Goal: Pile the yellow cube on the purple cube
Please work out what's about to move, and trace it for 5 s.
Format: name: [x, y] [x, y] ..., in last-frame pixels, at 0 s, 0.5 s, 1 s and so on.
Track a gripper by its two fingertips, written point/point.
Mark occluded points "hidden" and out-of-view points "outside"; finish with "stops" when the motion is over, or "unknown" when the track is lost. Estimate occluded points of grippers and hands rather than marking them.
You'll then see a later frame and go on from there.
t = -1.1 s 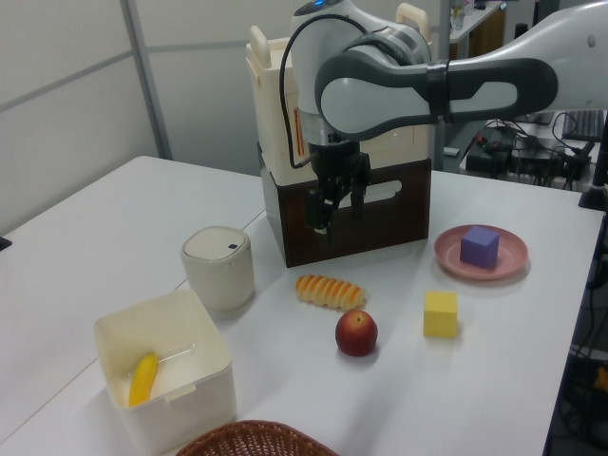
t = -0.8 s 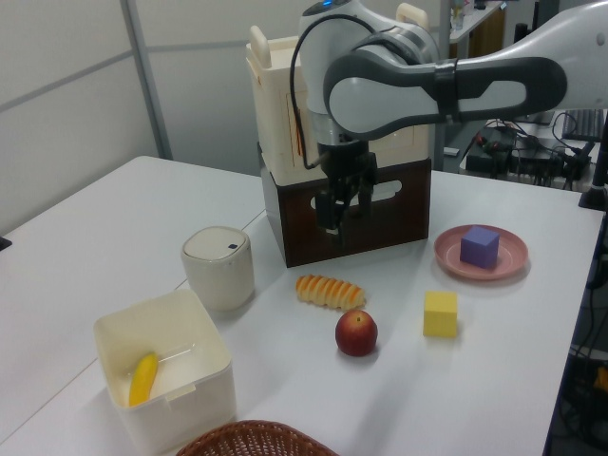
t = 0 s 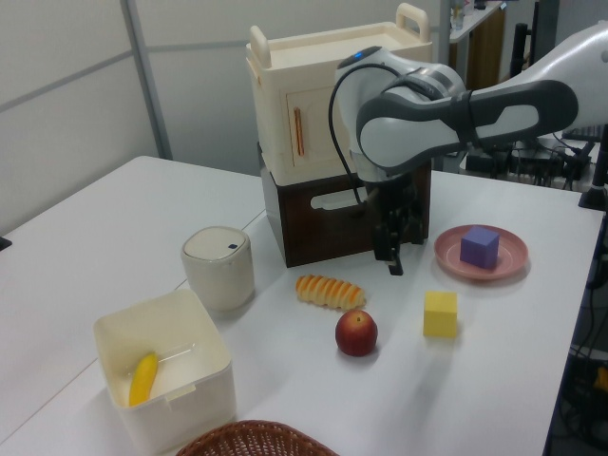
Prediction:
yellow cube: [440, 314] [440, 314] [440, 314] [439, 314] [438, 314] [430, 308] [434, 274] [469, 239] [482, 221] [480, 221] [478, 224]
gripper: [418, 244]/[398, 273] [447, 263]/[438, 291] [457, 288]/[454, 313] [453, 287]/[455, 312] [454, 289]/[459, 311] [440, 299]/[441, 318] [430, 265]/[430, 280] [475, 231]/[475, 244] [492, 214]/[491, 226] [487, 213]/[486, 227] [487, 198]/[484, 219]

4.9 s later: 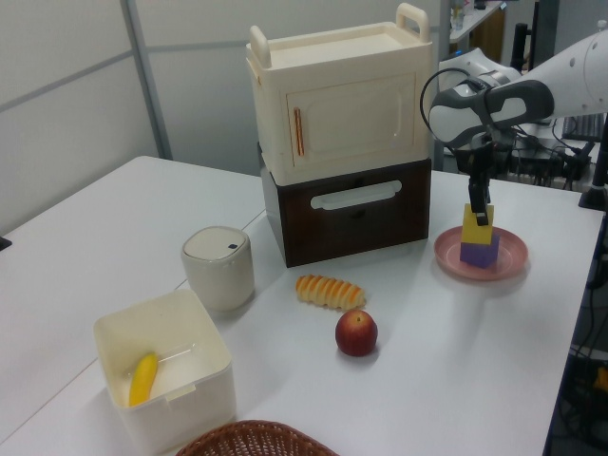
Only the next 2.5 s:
gripper: [487, 203]/[485, 224] [486, 171]/[480, 193] [396, 187]/[377, 213] [363, 189]/[335, 212] [363, 202]/[336, 228] [364, 201]/[338, 228]

